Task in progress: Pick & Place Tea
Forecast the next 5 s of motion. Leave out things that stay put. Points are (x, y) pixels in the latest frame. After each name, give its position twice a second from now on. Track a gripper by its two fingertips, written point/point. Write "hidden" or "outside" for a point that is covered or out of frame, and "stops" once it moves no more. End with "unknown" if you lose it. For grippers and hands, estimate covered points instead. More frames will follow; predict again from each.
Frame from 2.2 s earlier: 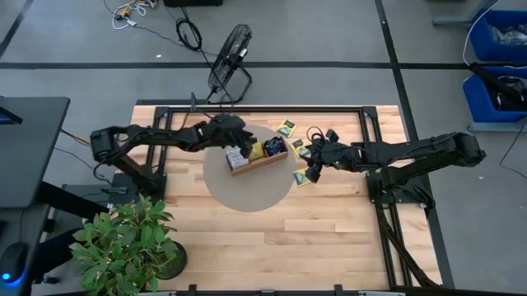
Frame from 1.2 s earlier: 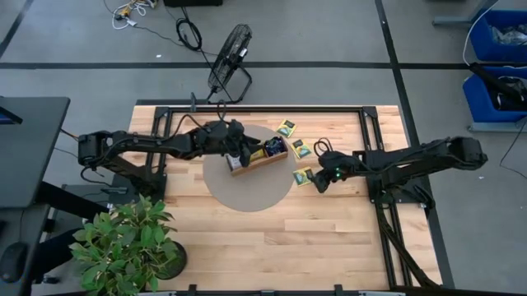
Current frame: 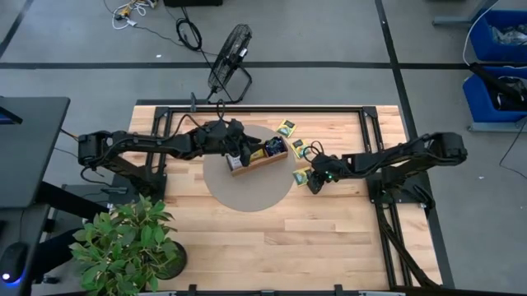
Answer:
yellow tea packet: (302, 177) (301, 176) (300, 178) (300, 183) (296, 182) (287, 178) (279, 175) (275, 175) (273, 175) (272, 178) (271, 164)
robot's left gripper: (261, 141)/(264, 145) (261, 141)/(264, 145) (261, 141)/(264, 145) (262, 148)/(265, 152) (264, 158)/(265, 162) (266, 162)/(267, 166) (267, 162)/(268, 167) (268, 166)/(269, 172) (269, 167)/(269, 173) (270, 170)/(270, 171) (268, 157)/(269, 157)
robot's right gripper: (309, 180)/(314, 174) (309, 177)/(311, 174) (312, 177)/(312, 177) (309, 182)/(309, 182) (301, 178)/(301, 178) (294, 172)/(294, 172) (285, 170)/(285, 170) (281, 172)/(281, 172) (279, 170)/(279, 170) (279, 170)/(279, 170) (285, 160)/(286, 151)

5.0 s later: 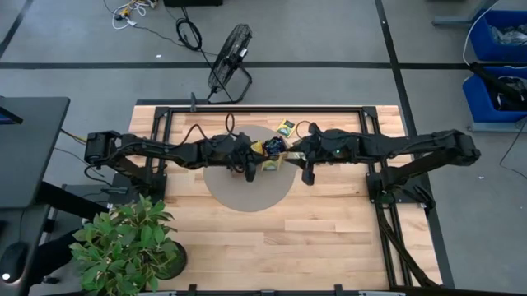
yellow tea packet: (271, 164) (264, 152) (256, 149) stops
robot's left gripper: (268, 157)/(269, 157) (261, 148)/(261, 148) (250, 140)/(250, 140) (251, 142)/(251, 142) (250, 143)/(250, 143) (251, 142)/(251, 142) (250, 142)/(253, 144) (252, 131)/(254, 134) (240, 138)/(242, 142) (228, 139)/(230, 142) (215, 138)/(218, 141)
robot's right gripper: (285, 160)/(286, 151) (289, 159)/(291, 147) (291, 157)/(294, 146) (292, 155)/(295, 144) (292, 153)/(296, 143) (293, 154)/(296, 143) (293, 154)/(296, 143) (291, 155)/(295, 144) (302, 154)/(305, 147) (311, 147)/(316, 138) (307, 144)/(311, 135)

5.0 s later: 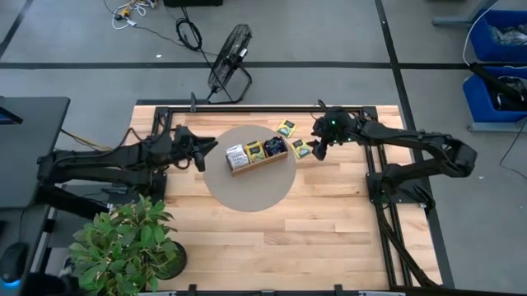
yellow tea packet: (301, 149) (301, 149) (301, 149) (301, 149) (301, 148) (300, 147) (299, 143) (302, 137) (295, 139) (281, 144) (267, 143)
robot's left gripper: (215, 138)/(218, 141) (203, 146)/(204, 149) stops
robot's right gripper: (307, 144)/(311, 135) (306, 139)/(311, 130) (305, 143)/(309, 135) (300, 141)/(302, 132) (302, 143)/(303, 134) (302, 140)/(302, 137) (303, 138)/(303, 138) (311, 132)/(311, 132) (305, 137)/(305, 137) (292, 138)/(292, 138) (273, 135)/(273, 135)

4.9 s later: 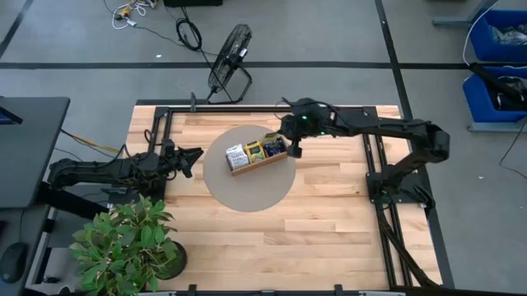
yellow tea packet: (271, 140) (258, 149) stops
robot's right gripper: (278, 133)/(278, 133) (266, 144)/(266, 144) (264, 149)/(264, 149) (265, 144)/(265, 144) (263, 144)/(263, 144) (264, 145)/(264, 145) (264, 143)/(264, 143) (262, 146)/(262, 145) (261, 146)/(261, 143) (262, 137)/(264, 128) (282, 122)/(285, 115)

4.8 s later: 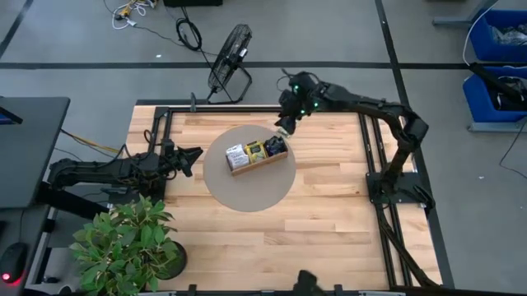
yellow tea packet: (287, 128) (287, 128) (286, 128) (286, 128) (287, 128) (293, 129) (295, 129) (295, 125) (286, 127) (267, 145) (255, 151)
robot's right gripper: (274, 125)/(278, 117) (295, 124)/(299, 116) (294, 128)/(298, 120) (290, 127)/(294, 119) (291, 128)/(293, 123) (296, 127)/(296, 127) (299, 122)/(299, 122) (299, 118)/(299, 118) (289, 118)/(289, 118) (272, 133)/(272, 133) (260, 143)/(260, 143)

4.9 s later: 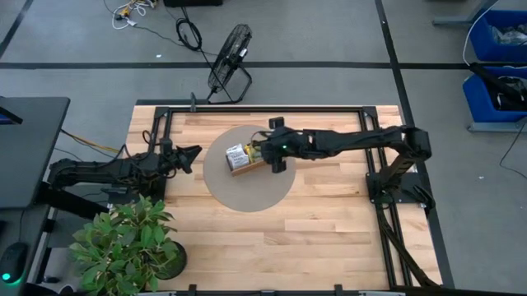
robot's right gripper: (262, 141)/(262, 141) (257, 146)/(257, 146) (258, 142)/(258, 142) (257, 146)/(257, 146) (256, 150)/(256, 148) (254, 155)/(255, 143) (250, 169)/(251, 158) (258, 156)/(259, 146) (265, 151)/(265, 140) (298, 144)/(299, 134) (315, 157)/(316, 148)

